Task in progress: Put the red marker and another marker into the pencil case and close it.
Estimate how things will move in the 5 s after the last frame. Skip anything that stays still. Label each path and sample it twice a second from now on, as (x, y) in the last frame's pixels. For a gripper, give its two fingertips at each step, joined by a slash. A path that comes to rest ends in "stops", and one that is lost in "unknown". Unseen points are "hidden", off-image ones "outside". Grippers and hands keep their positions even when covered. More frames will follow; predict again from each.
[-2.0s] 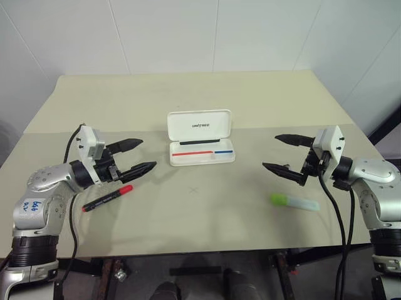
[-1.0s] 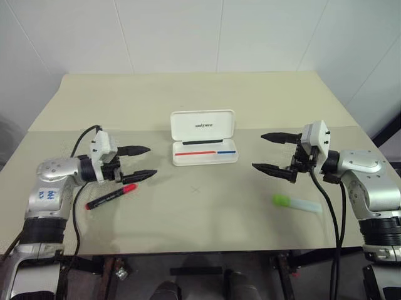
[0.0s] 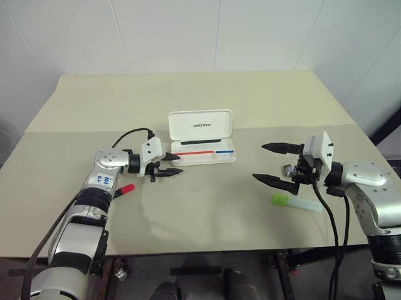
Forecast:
white pencil case: (202, 138) (202, 138) (198, 135) (195, 138) (203, 159) (207, 170) (213, 169) (212, 169) stops
left gripper: (180, 158)/(184, 171) (185, 158)/(187, 170) (185, 160)/(186, 166) (183, 164)/(185, 169) (181, 185)/(183, 191) (186, 197)/(187, 203) (192, 196)/(193, 201) (205, 191)/(203, 210) (201, 186)/(199, 209) (175, 168)/(176, 199) (107, 180)/(116, 204)
right gripper: (261, 146)/(253, 175) (268, 147)/(260, 176) (269, 144)/(260, 174) (269, 140)/(259, 170) (268, 143)/(259, 172) (266, 146)/(257, 176) (264, 146)/(254, 175) (263, 146)/(253, 175) (263, 146)/(253, 174) (262, 147)/(254, 176) (267, 156)/(266, 186)

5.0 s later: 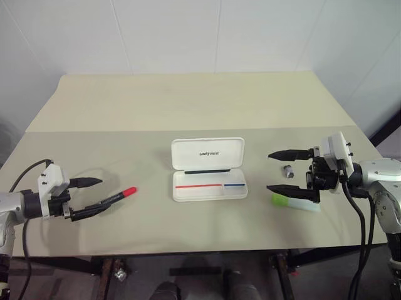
black marker with red cap: (112, 199) (112, 199) (114, 197) (127, 187) (167, 177) (199, 179) (206, 174) stops
left gripper: (103, 181)/(112, 204) (110, 186)/(120, 208) (118, 193)/(122, 200) (134, 182)/(136, 189) (173, 172)/(173, 181) (203, 175)/(204, 183) (210, 170)/(212, 179) (216, 165)/(219, 192) (203, 167)/(204, 195) (165, 170)/(165, 200) (155, 169)/(155, 201)
right gripper: (268, 156)/(266, 187) (272, 158)/(270, 188) (272, 160)/(269, 191) (281, 163)/(276, 192) (283, 167)/(277, 196) (281, 167)/(274, 197) (280, 166)/(271, 195) (279, 166)/(270, 195) (281, 172)/(271, 200) (289, 185)/(283, 212) (296, 195)/(291, 217)

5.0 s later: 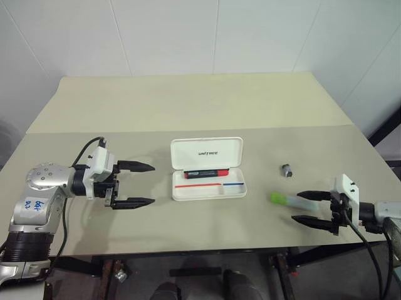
translucent marker with green cap: (295, 202) (291, 204) (287, 187) (242, 178) (212, 186) (193, 194) (195, 190) (199, 192) stops
left gripper: (155, 169)/(155, 201) (154, 168)/(154, 200) (154, 167)/(153, 199) (153, 173)/(152, 204) (155, 178)/(155, 209) (157, 179)/(159, 210) (157, 180)/(159, 211) (157, 179)/(159, 210) (163, 178)/(165, 209) (180, 173)/(180, 205) (194, 168)/(194, 202)
right gripper: (296, 194)/(291, 217) (296, 201)/(292, 212) (290, 183)/(285, 194) (245, 172)/(242, 184) (214, 179)/(214, 192) (194, 187)/(195, 199) (197, 183)/(198, 195) (195, 176)/(200, 198) (201, 169)/(205, 198) (268, 161)/(256, 179) (298, 169)/(289, 172)

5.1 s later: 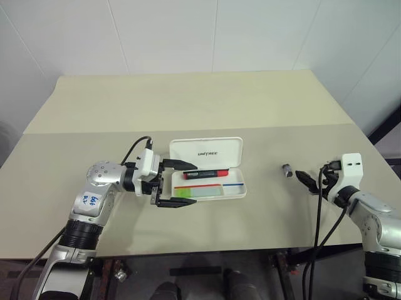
small purple and black eraser: (288, 171) (288, 171) (288, 170) (287, 166) (275, 157) (252, 175) (242, 182) (235, 187) stops
left gripper: (197, 167)/(197, 201) (195, 171)/(195, 204) (194, 172)/(194, 205) (194, 171)/(194, 204) (190, 171)/(189, 204) (176, 173)/(176, 205) (171, 174)/(173, 206) (167, 174)/(170, 205) (168, 171)/(172, 201) (166, 166)/(170, 188) (161, 158)/(163, 169)
right gripper: (302, 172)/(295, 171) (291, 167)/(283, 167) (291, 168)/(276, 168) (287, 161)/(281, 164) (274, 153)/(269, 157) (250, 171)/(247, 178) (239, 177)/(236, 185) (231, 180)/(229, 190) (231, 167)/(232, 192) (249, 158)/(247, 184) (269, 150)/(261, 174)

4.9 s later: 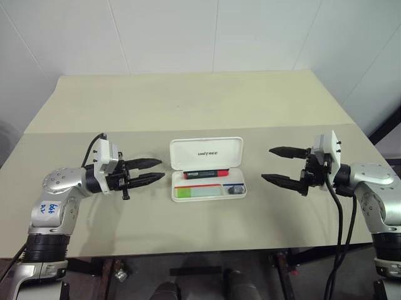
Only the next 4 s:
white pencil case: (209, 169) (209, 169) (209, 169) (210, 181) (211, 184) stops
left gripper: (162, 161)/(165, 174) (155, 146)/(155, 149) (167, 137)/(168, 140) (182, 154)/(183, 157) (193, 186)/(193, 188) (192, 185)/(192, 188) (189, 184)/(189, 187) (154, 171)/(159, 184) (145, 152)/(155, 178)
right gripper: (269, 151)/(261, 175) (269, 148)/(260, 172) (266, 149)/(257, 174) (266, 151)/(256, 175) (266, 152)/(256, 176) (263, 155)/(254, 178) (262, 156)/(252, 179) (268, 156)/(259, 179) (277, 151)/(266, 173)

